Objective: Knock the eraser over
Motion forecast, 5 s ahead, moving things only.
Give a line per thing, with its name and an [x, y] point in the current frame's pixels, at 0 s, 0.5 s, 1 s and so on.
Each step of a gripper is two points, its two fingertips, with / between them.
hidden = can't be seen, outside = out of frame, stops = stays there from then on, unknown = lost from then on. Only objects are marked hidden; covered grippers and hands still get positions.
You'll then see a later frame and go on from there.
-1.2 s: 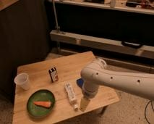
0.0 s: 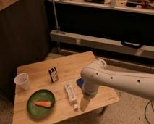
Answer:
robot's right gripper: [83, 108]/[91, 91] [83, 108]/[91, 91] [85, 108]/[94, 92] [96, 100]/[106, 85] [99, 83]/[107, 70] [96, 74]/[102, 66] [90, 68]/[91, 67] [80, 67]/[81, 67] [68, 65]/[68, 65] [59, 64]/[59, 64] [60, 68]/[60, 67]

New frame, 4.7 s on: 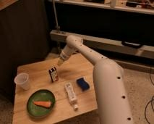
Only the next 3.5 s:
robot's right gripper: [58, 65]/[58, 65] [60, 68]/[61, 68] [59, 70]/[59, 69] [51, 69]/[51, 68] [41, 65]/[42, 63] [41, 65]/[43, 63] [39, 70]/[40, 67] [46, 75]/[48, 73]

